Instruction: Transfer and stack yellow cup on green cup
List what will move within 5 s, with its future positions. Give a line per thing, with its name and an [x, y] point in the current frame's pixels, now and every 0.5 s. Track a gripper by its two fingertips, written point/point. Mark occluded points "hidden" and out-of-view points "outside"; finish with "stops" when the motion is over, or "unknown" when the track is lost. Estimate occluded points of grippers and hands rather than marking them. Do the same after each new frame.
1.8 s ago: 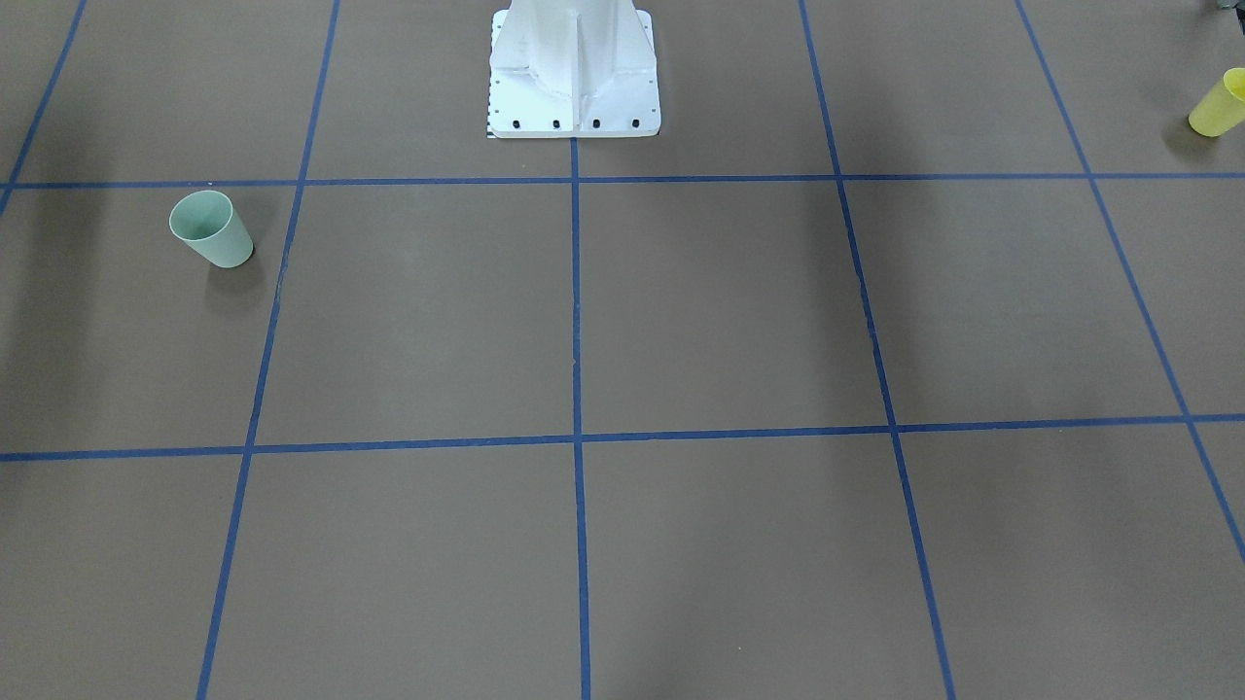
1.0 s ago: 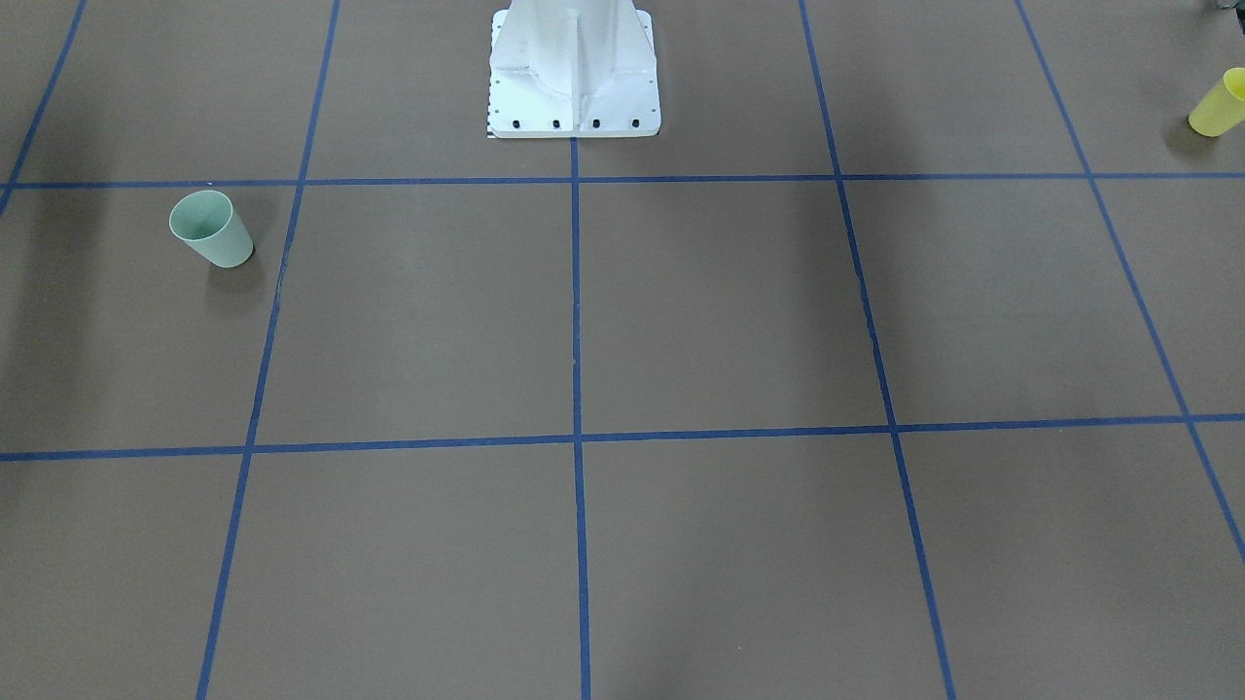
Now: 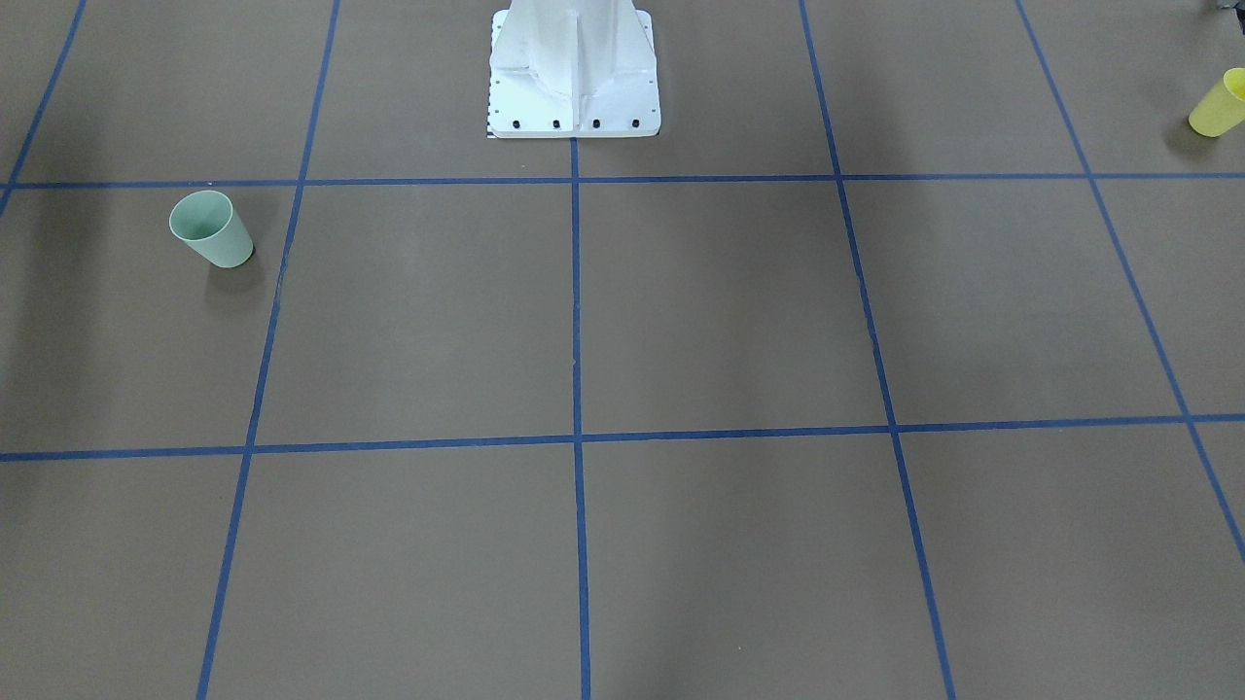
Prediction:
robot's left gripper: outside outside outside [1226, 87]/[1238, 143] [1234, 94]/outside [1213, 93]/[1233, 143] [1189, 90]/[1209, 139] [1201, 85]/[1223, 132] [1211, 83]/[1235, 130] [1215, 84]/[1238, 131] [1224, 85]/outside

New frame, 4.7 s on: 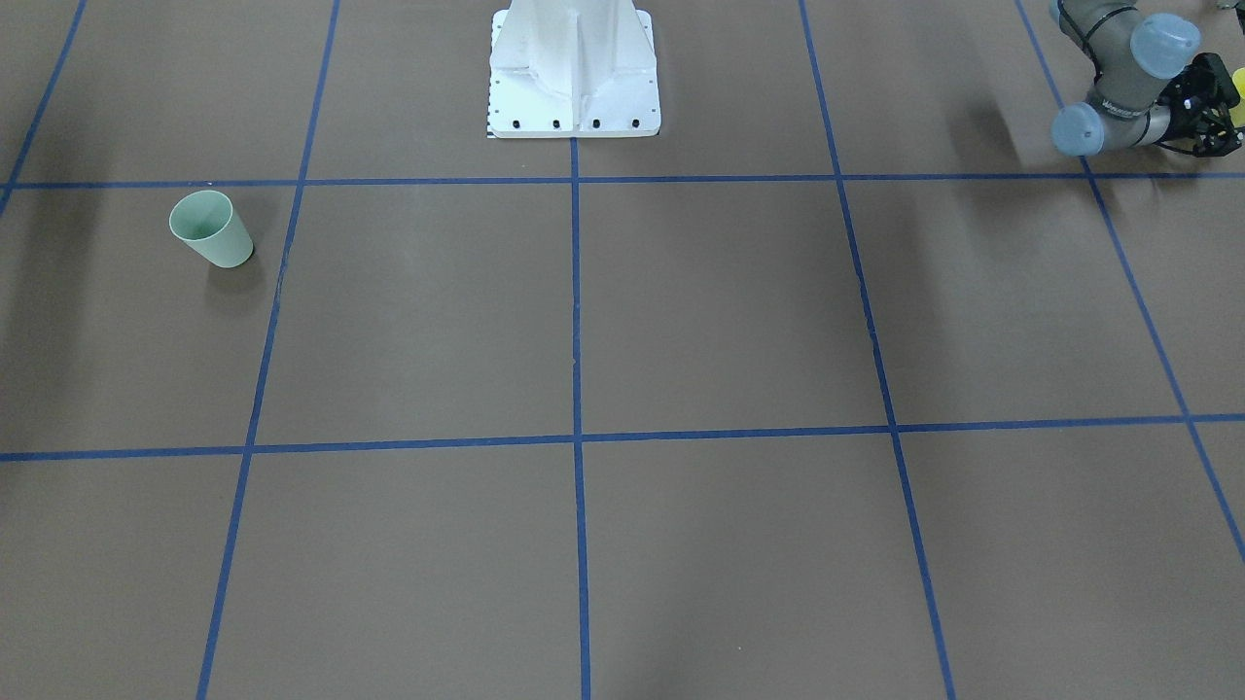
robot's left gripper: [1220, 84]/[1243, 131] [1227, 84]/outside [1236, 81]/outside [1236, 82]/outside [1235, 82]/outside [1226, 84]/outside [1232, 87]/outside outside outside outside outside

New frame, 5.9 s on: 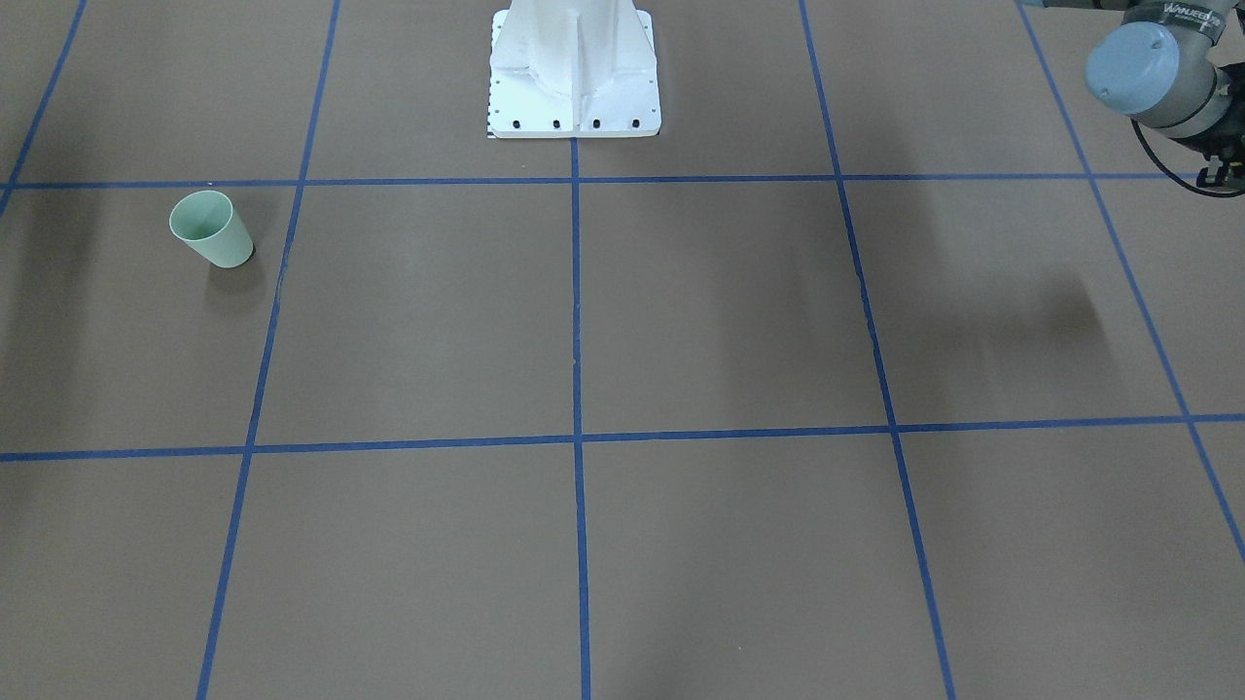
yellow cup: hidden hidden [1160, 295] [1040, 342] [940, 362] [848, 370] [732, 311] [658, 259] [605, 217] [573, 201] [562, 211]
robot's left gripper: outside [1235, 203]/[1207, 254] [1163, 272]/[1121, 319] [1052, 335]/[994, 361] [919, 370]/[853, 363] [824, 366]/[769, 338] [744, 323]/[699, 283] [657, 269]/[622, 224] [608, 232]/[580, 185] [578, 227]/[552, 179] [561, 236]/[537, 187]
robot's right gripper: outside outside outside outside outside [45, 356]/outside [200, 356]/[123, 375] [371, 308]/[302, 347] [486, 254]/[421, 302] [533, 226]/[474, 275] [541, 225]/[483, 272]

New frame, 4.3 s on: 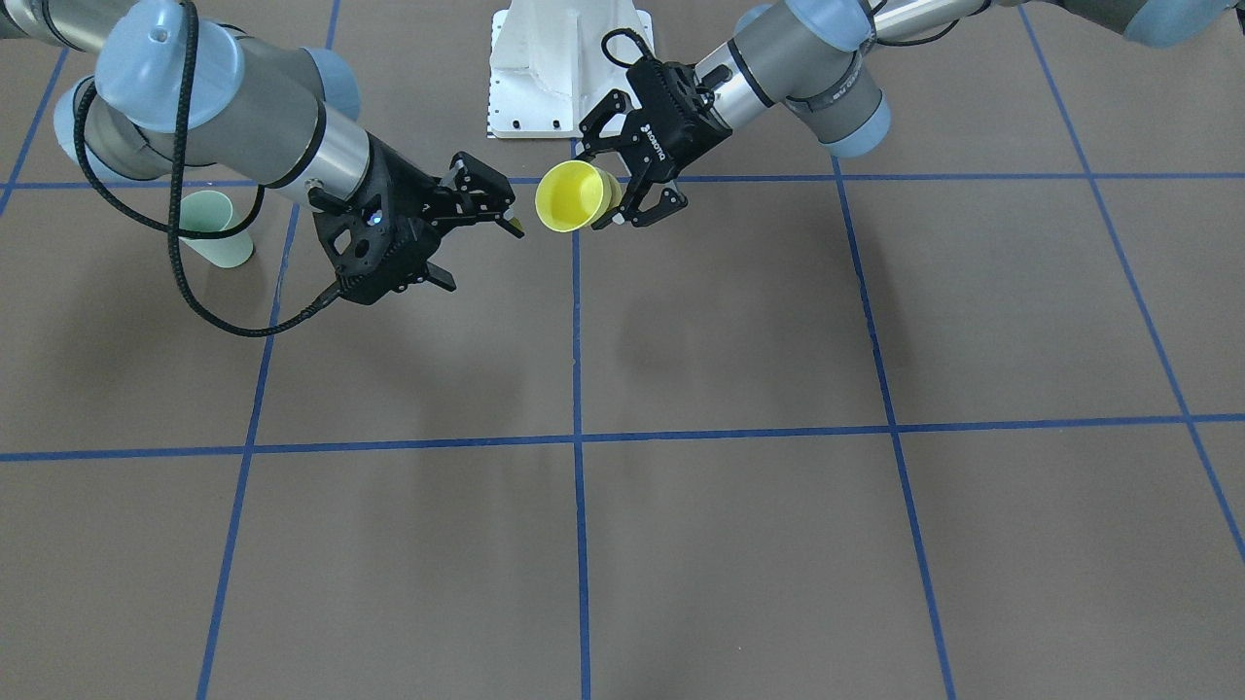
yellow cup: [578, 196] [568, 206] [557, 215] [549, 219] [543, 217] [537, 216] [536, 215] [535, 214] [533, 215] [530, 217] [495, 244]
robot's left gripper: [594, 225]/[568, 177] [565, 230]/[540, 182] [565, 247]/[542, 198] [562, 243]/[542, 192] [558, 246]/[537, 195] [550, 248]/[529, 198] [549, 248]/[528, 197] [547, 247]/[527, 195] [548, 248]/[527, 197] [549, 249]/[528, 198] [560, 257]/[529, 187]
robot's right gripper: [518, 234]/[456, 284] [539, 224]/[480, 273] [540, 224]/[483, 271] [538, 225]/[483, 268] [538, 219]/[486, 259] [540, 214]/[493, 251] [531, 224]/[506, 244] [529, 226]/[512, 240] [518, 233]/[514, 236] stops

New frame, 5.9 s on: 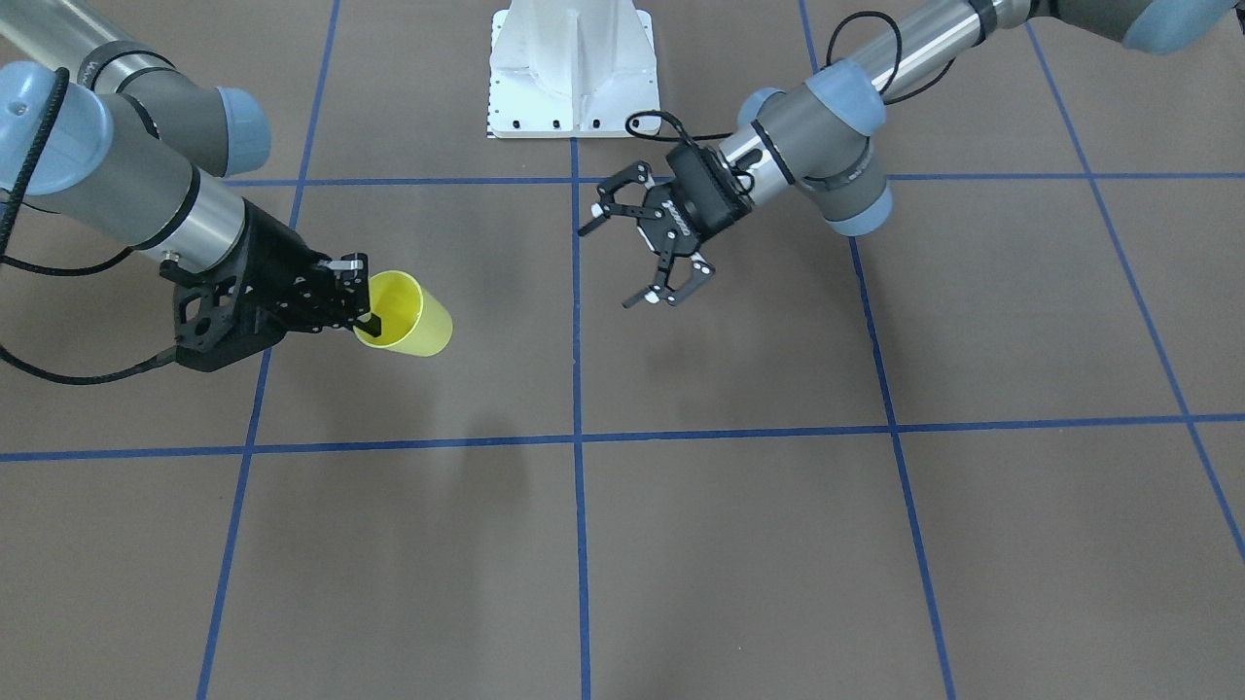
yellow cup: [405, 315] [332, 299] [251, 262] [170, 224] [175, 211] [181, 199] [185, 202] [187, 206] [192, 211] [202, 219] [202, 220]
robot's left gripper: [648, 319]/[605, 256] [887, 426]/[816, 379] [1018, 440]/[932, 405] [1081, 437]/[992, 407] [1084, 436]/[996, 406] [1083, 438]/[996, 408] [1083, 437]/[995, 408] [1082, 437]/[995, 408] [1083, 437]/[996, 408] [1085, 437]/[998, 409] [1138, 431]/[1048, 408]
robot's right gripper: [368, 341]/[365, 342] [260, 384]/[257, 385] [184, 308]/[179, 309] [145, 231]/[140, 232] [157, 209]/[153, 209] [159, 205]/[155, 205] [164, 208]/[160, 209] [167, 211]/[164, 211] [169, 216]/[166, 216] [185, 215]/[152, 218] [175, 211]/[93, 217]

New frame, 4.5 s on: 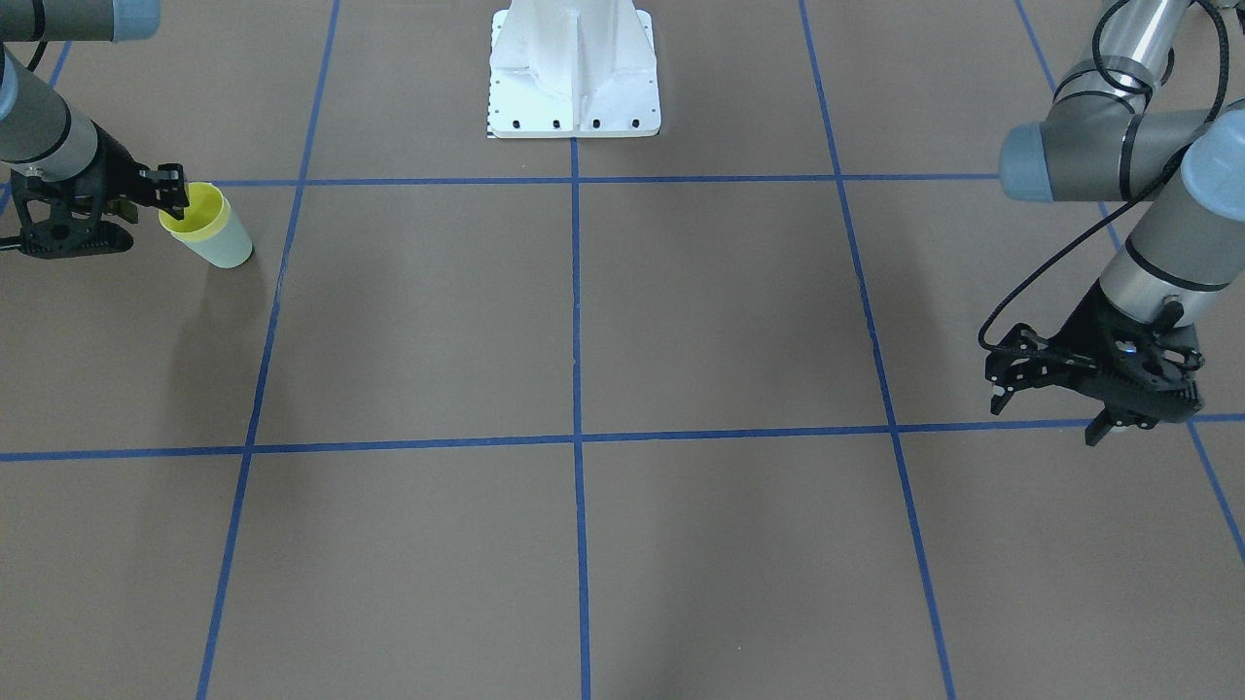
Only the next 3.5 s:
robot's left gripper: [1086, 438]/[999, 409] [1146, 430]/[1055, 407] outside outside outside outside outside outside
robot's right gripper: [186, 214]/[150, 217] [171, 212]/[88, 218] [43, 244]/outside outside outside outside outside outside

